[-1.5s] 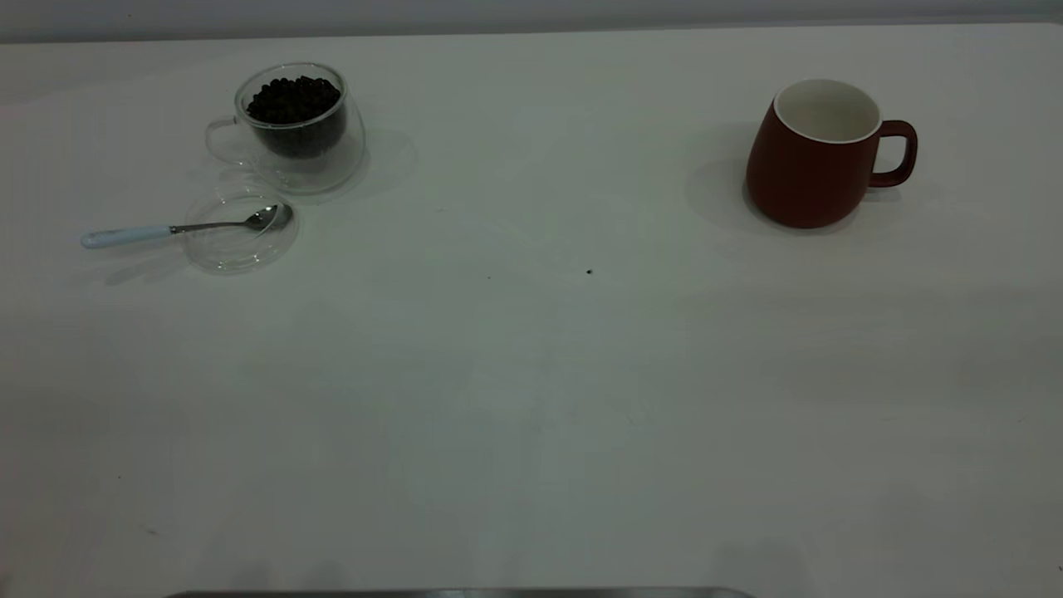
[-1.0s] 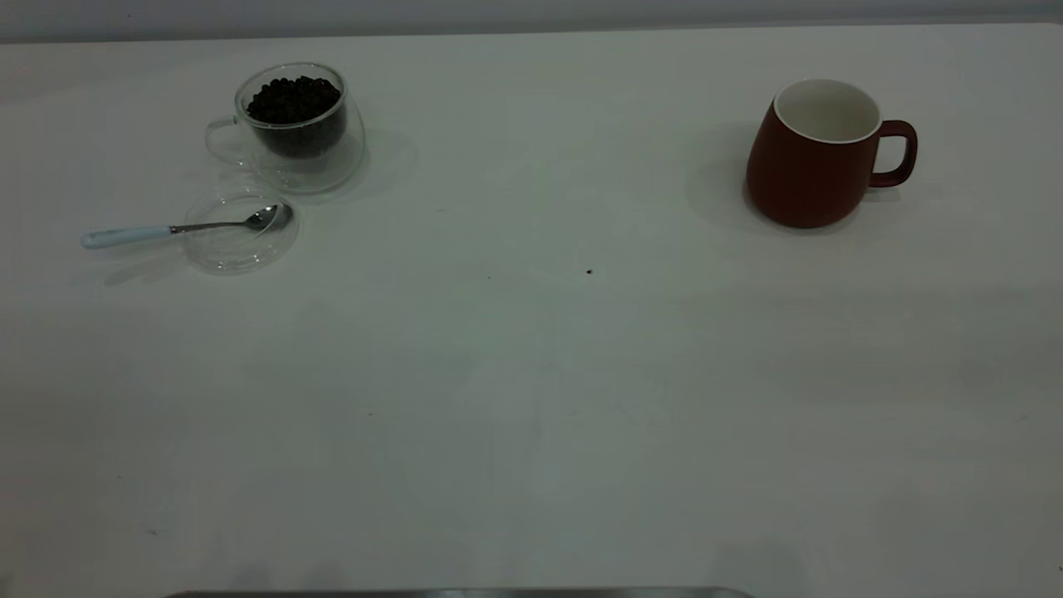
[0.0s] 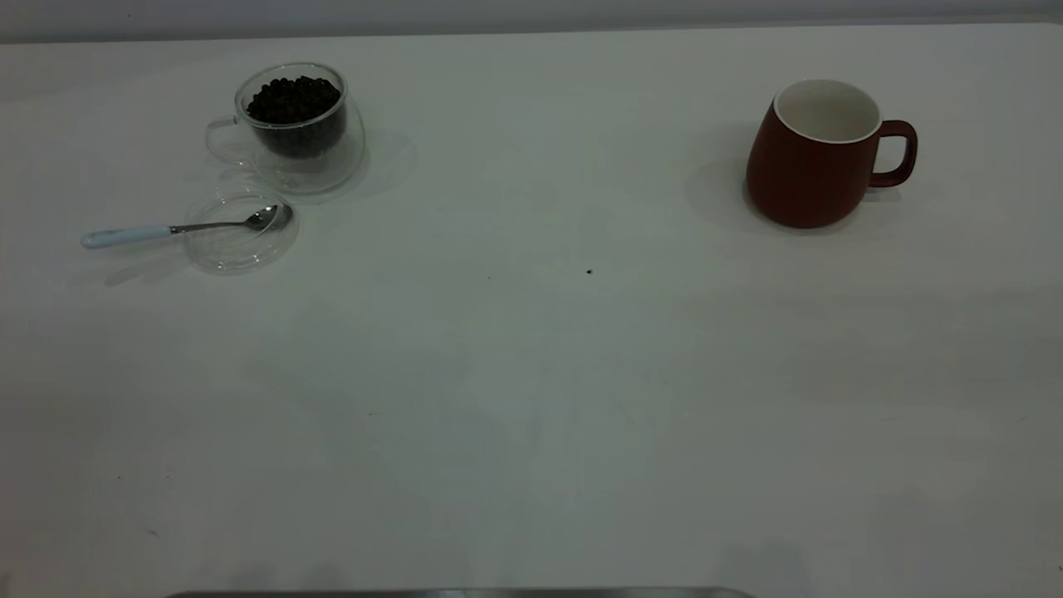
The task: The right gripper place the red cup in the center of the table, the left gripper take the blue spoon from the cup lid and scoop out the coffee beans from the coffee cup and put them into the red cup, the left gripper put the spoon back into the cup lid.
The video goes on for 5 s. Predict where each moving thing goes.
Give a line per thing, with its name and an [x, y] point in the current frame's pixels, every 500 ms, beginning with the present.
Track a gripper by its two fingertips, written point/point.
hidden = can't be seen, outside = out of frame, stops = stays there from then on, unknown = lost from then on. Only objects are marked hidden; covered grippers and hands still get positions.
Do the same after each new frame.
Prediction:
red cup: [822, 154] [822, 154] [822, 154] [822, 154] [822, 154] [822, 154] [822, 154] [822, 154] [822, 154] [811, 153] [772, 155]
robot's right gripper: outside outside outside outside outside outside [1023, 49]/[1056, 2] [917, 120]/[934, 80] [912, 149]/[922, 109] [890, 166]/[893, 124] [826, 168]/[824, 123]

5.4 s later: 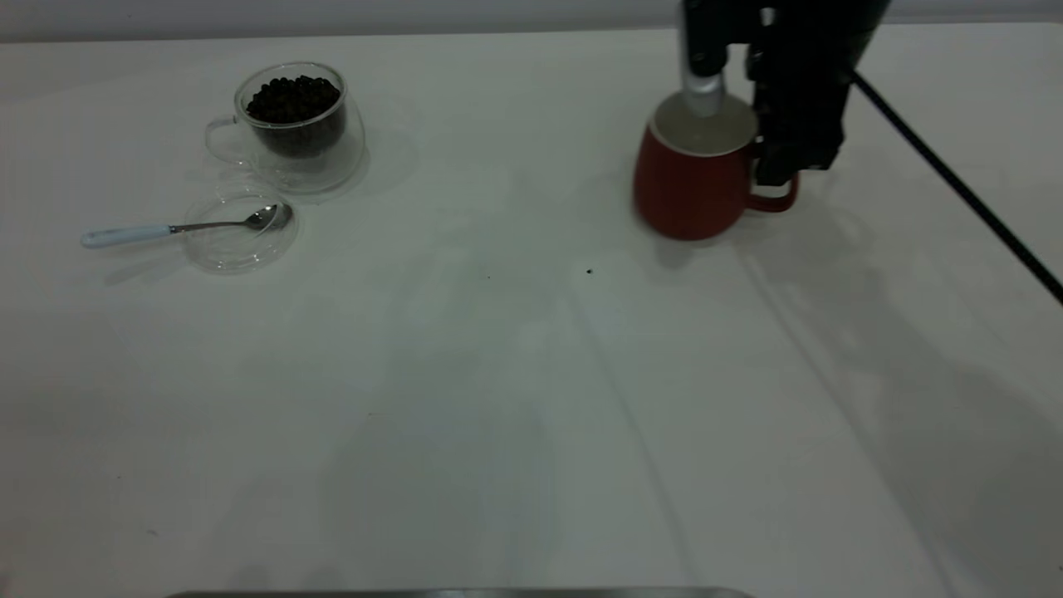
red cup: [706, 168] [648, 193] stops
robot's right gripper: [756, 186]/[749, 140] [707, 213]/[699, 166] [788, 66]/[788, 16] outside outside outside outside outside outside outside outside

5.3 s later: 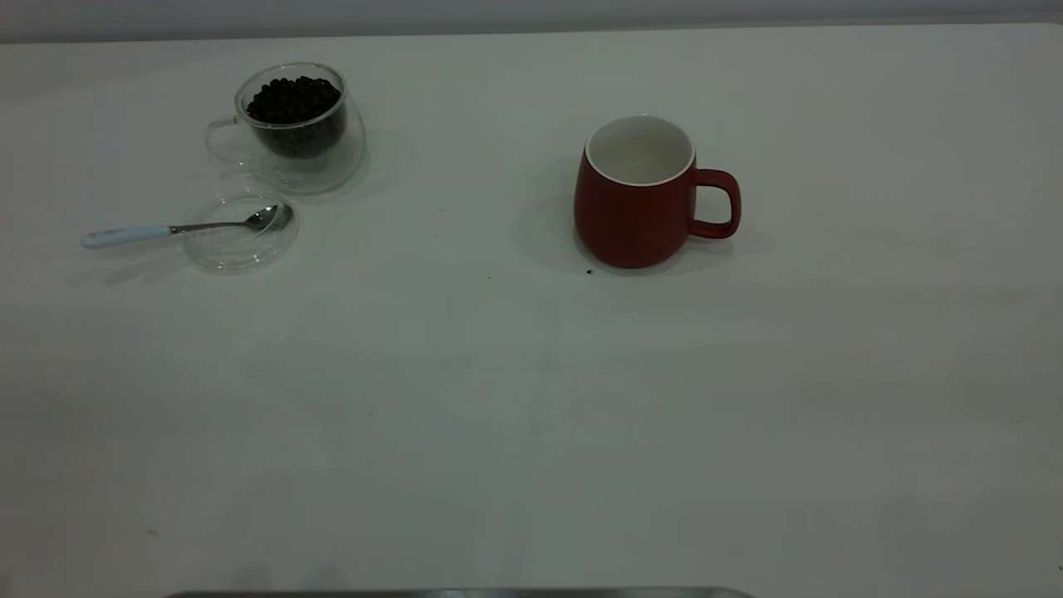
robot's left gripper: outside outside outside outside outside outside outside outside outside outside [22, 239]/[54, 203]

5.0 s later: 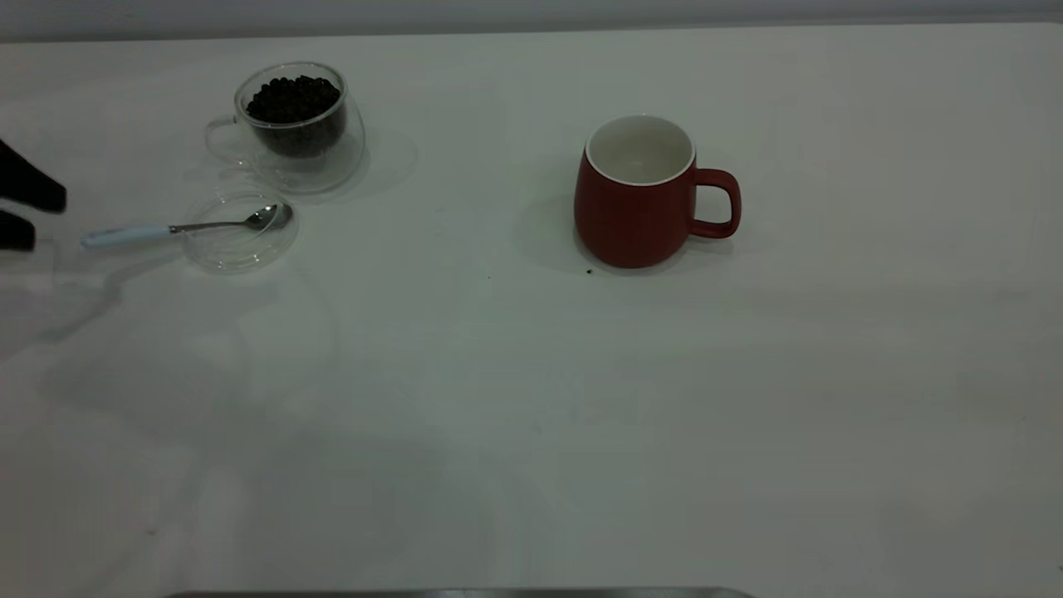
blue-handled spoon: [184, 228] [184, 228] [184, 228] [186, 228] [190, 226] [194, 222] [198, 216] [201, 209] [209, 203] [212, 192] [213, 171]
clear glass lid: [241, 233] [241, 233] [241, 233] [241, 232] [244, 231] [248, 229] [251, 228] [255, 228] [270, 229] [299, 231] [319, 232]
robot's left gripper: [22, 239]/[54, 203] [32, 258]/[65, 224] [69, 262]/[97, 228] [72, 247]/[99, 213] [93, 278]/[118, 244] [101, 243]/[121, 210] [111, 230]/[123, 205] [120, 215]/[125, 203] [125, 205]/[129, 194] [126, 189]/[129, 177] [134, 175]/[135, 162]

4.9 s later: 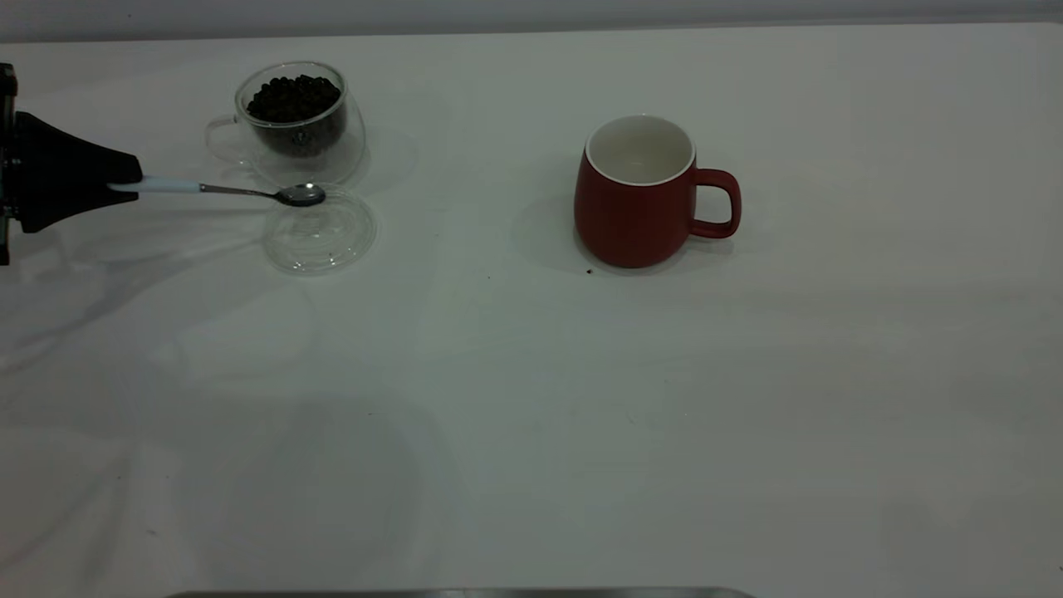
blue-handled spoon: [216, 189] [200, 109] [158, 49] [158, 60] [188, 69] [204, 87] [208, 90] [212, 94] [213, 94] [206, 85] [189, 75]
robot's left gripper: [130, 190]/[132, 177] [107, 103]/[107, 90] [61, 48]/[64, 37] [88, 46]/[93, 37] [102, 56]/[107, 47] [135, 91]/[140, 82] [137, 92]/[141, 82] [137, 94]/[141, 81] [138, 94]/[140, 80] [125, 87]/[127, 73] [99, 89]/[100, 74]

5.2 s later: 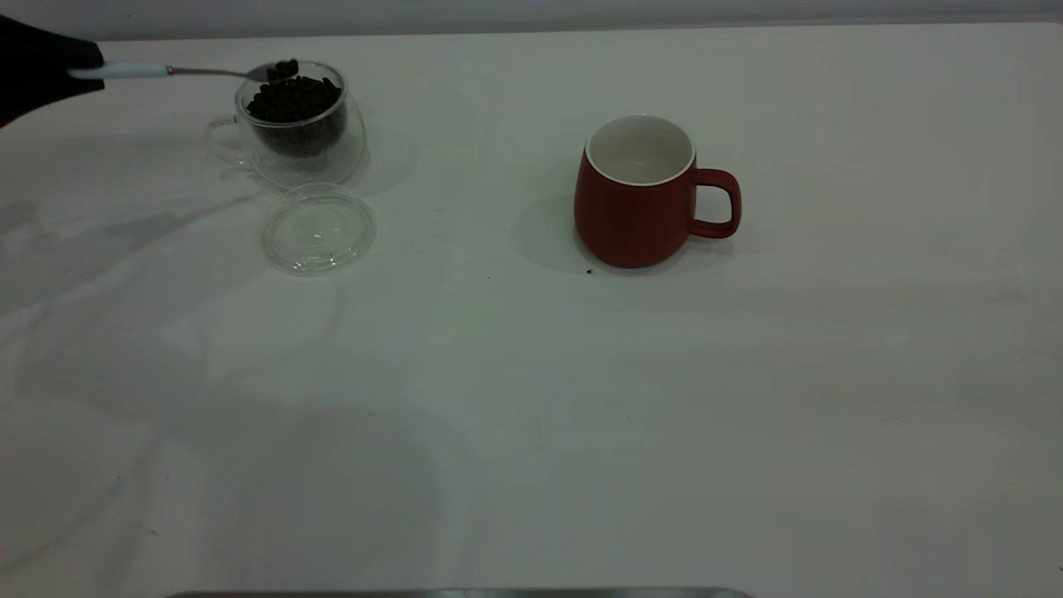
blue-handled spoon: [183, 71] [219, 63] [275, 59] [374, 61] [434, 67] [477, 87] [517, 107] [554, 130] [567, 138] stops
robot's left gripper: [93, 77]/[92, 62] [96, 65]/[95, 49] [195, 68]/[194, 52] [297, 61]/[297, 45] [356, 69]/[358, 54] [401, 86]/[405, 71] [444, 97]/[450, 83] [483, 117]/[490, 104] [507, 119]/[516, 109] stops

